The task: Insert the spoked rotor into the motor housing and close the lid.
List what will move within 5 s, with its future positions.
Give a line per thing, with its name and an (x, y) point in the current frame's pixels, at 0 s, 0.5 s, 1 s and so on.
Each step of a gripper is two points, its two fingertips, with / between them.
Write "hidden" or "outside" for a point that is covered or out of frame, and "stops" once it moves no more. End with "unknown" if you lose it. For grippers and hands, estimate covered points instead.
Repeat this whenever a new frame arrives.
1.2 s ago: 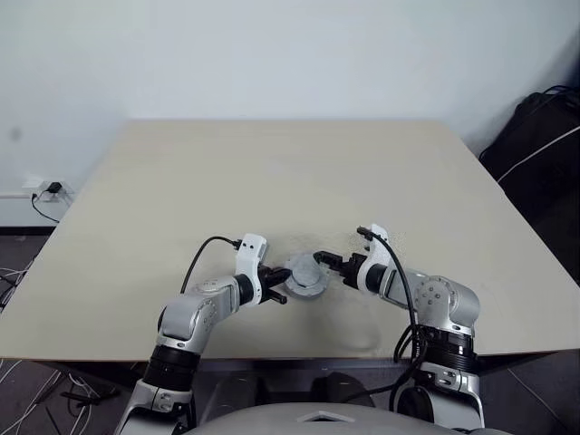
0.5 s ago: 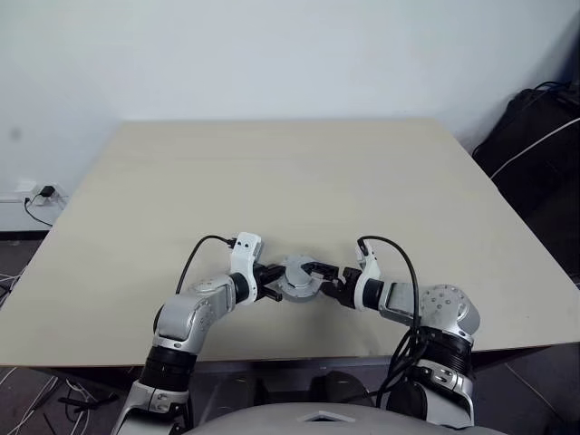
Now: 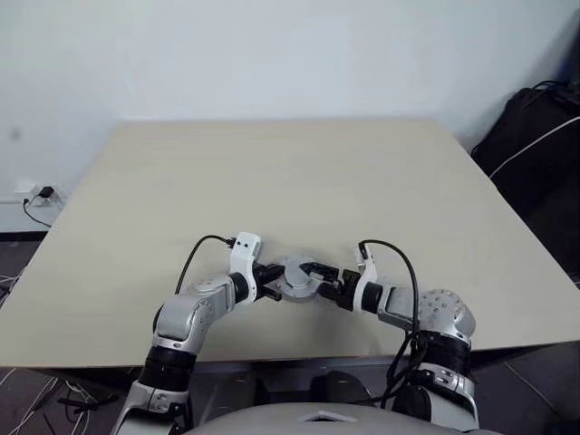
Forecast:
gray round motor housing with lid: (298, 278) (296, 278) (294, 278) (293, 277) (291, 277) (287, 269) (278, 260) (270, 264) (270, 262) (244, 247) (232, 216)
left gripper: (285, 268)/(286, 282) (282, 268)/(283, 282) (273, 264)/(272, 277) (257, 257)/(255, 269) (241, 251)/(238, 261) (246, 249)/(243, 261) (258, 246)/(256, 262) (267, 246)/(266, 262) (268, 249)/(266, 262) (244, 236)/(242, 249) (232, 207)/(231, 221)
right gripper: (300, 266)/(309, 285) (302, 271)/(307, 283) (302, 273)/(306, 283) (302, 274)/(304, 284) (301, 275)/(303, 285) (297, 268)/(299, 279) (289, 260)/(291, 272) (281, 262)/(285, 275) (279, 259)/(286, 275) (326, 262)/(301, 269) (335, 253)/(307, 266)

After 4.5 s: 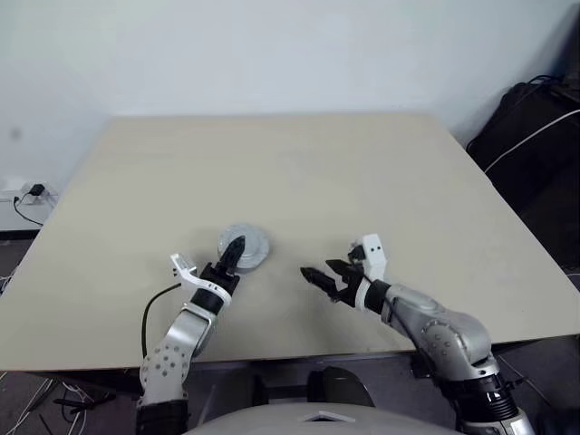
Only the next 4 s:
gray round motor housing with lid: (244, 247) (232, 216) (234, 214) (233, 225) (232, 233) (236, 231) stops
left gripper: (244, 236)/(242, 249) (232, 207)/(231, 221) (234, 202)/(231, 217) (238, 220)/(223, 228) (237, 246)/(205, 244) (222, 252)/(184, 254) (223, 251)/(185, 253) (227, 249)/(189, 249) (229, 247)/(192, 247)
right gripper: (326, 262)/(301, 269) (335, 253)/(307, 266) (346, 250)/(315, 264) (350, 252)/(318, 264) (358, 252)/(325, 260) (375, 251)/(339, 255) (383, 252)/(346, 253) stops

